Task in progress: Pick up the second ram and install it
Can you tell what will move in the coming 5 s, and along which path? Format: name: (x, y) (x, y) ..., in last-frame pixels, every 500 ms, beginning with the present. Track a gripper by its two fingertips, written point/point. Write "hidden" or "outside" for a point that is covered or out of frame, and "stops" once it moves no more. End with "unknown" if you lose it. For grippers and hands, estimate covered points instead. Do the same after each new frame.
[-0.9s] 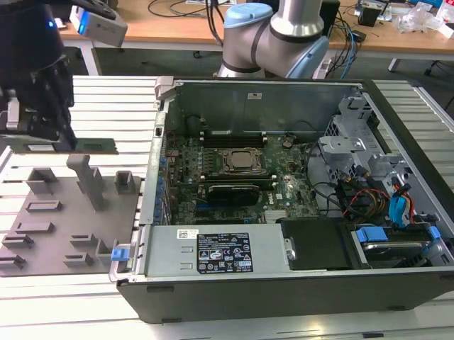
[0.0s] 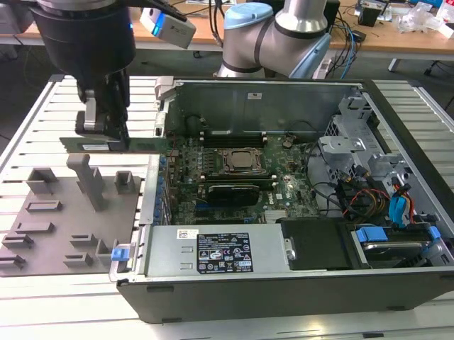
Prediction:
green RAM stick: (115, 144) (130, 144) (145, 144) (160, 144) (175, 144) (191, 143) (208, 141) (226, 139) (243, 137) (254, 134) (256, 131)
black robot gripper: (118, 149)/(119, 144) (133, 149)/(134, 144) (148, 149)/(149, 144) (163, 149)/(164, 144) (178, 149)/(178, 144) (195, 147)/(195, 142) (214, 145)/(213, 140) (232, 143)/(231, 138) (250, 141)/(249, 136) (262, 138)/(261, 133) (263, 135)/(262, 130)

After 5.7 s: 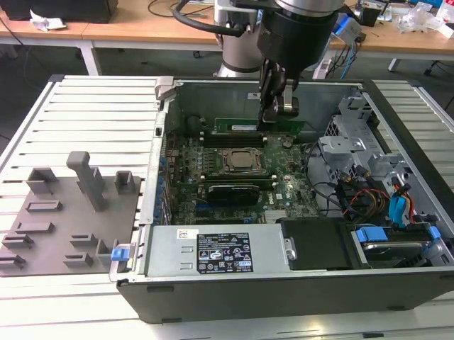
green RAM stick: (259, 126) (262, 127) (266, 128) (270, 130) (273, 132) (271, 133) (270, 133) (268, 134) stops
black robot gripper: (265, 130)/(265, 126) (269, 131)/(268, 127) (272, 132)/(272, 128) (276, 133)/(275, 129) (279, 135)/(279, 130) (277, 136)/(277, 131) (275, 137)/(275, 132) (274, 138)/(273, 133) stops

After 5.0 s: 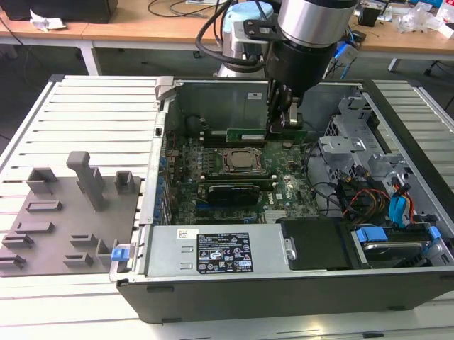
green RAM stick: (266, 136) (265, 139) (264, 142) (264, 145) (263, 147) (263, 149) (263, 151) (262, 154) (262, 155) stops
black robot gripper: (272, 140)/(272, 135) (272, 143)/(271, 138) (271, 146)/(270, 141) (270, 148)/(269, 144) (269, 150)/(268, 146) (268, 153)/(267, 148) (268, 155)/(267, 150) (267, 157)/(267, 152) (267, 158)/(266, 154) stops

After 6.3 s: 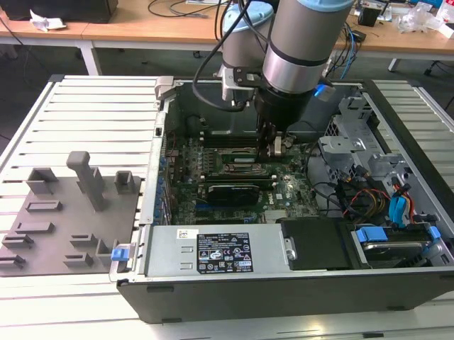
green RAM stick: (257, 159) (256, 160) (256, 161) (255, 163) (253, 163) (250, 163) (247, 163) (246, 164) (245, 165) stops
black robot gripper: (262, 161)/(262, 157) (262, 163)/(261, 159) (262, 165)/(261, 161) (261, 166)/(260, 162) (258, 166)/(258, 162) (255, 166)/(255, 162) (252, 165)/(252, 162) (249, 166)/(249, 163) (249, 168)/(249, 164) stops

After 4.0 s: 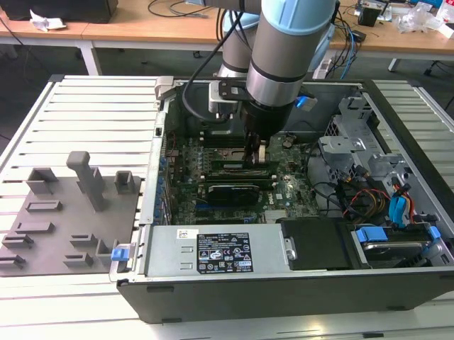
green RAM stick: (245, 165) (245, 166) (244, 167) (243, 168) (242, 169) (241, 170) (240, 172) stops
black robot gripper: (249, 168)/(249, 164) (248, 169)/(248, 165) (247, 170)/(247, 165) (246, 171)/(246, 167) (245, 171)/(245, 168) (245, 172)/(245, 169) (244, 174)/(244, 170) stops

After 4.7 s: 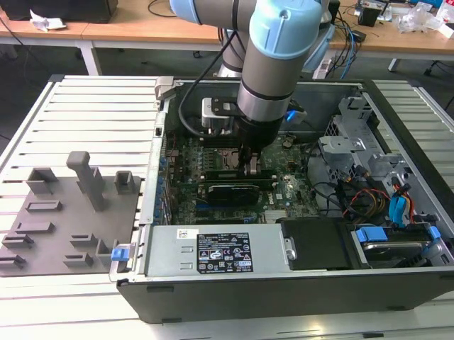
black robot gripper: (242, 176)/(242, 173) (242, 177)/(242, 173) (243, 177)/(243, 174) (243, 178)/(243, 174) (243, 179)/(243, 173) (243, 179)/(243, 171) (243, 174)/(243, 165) (244, 168)/(244, 160) (244, 164)/(244, 155) stops

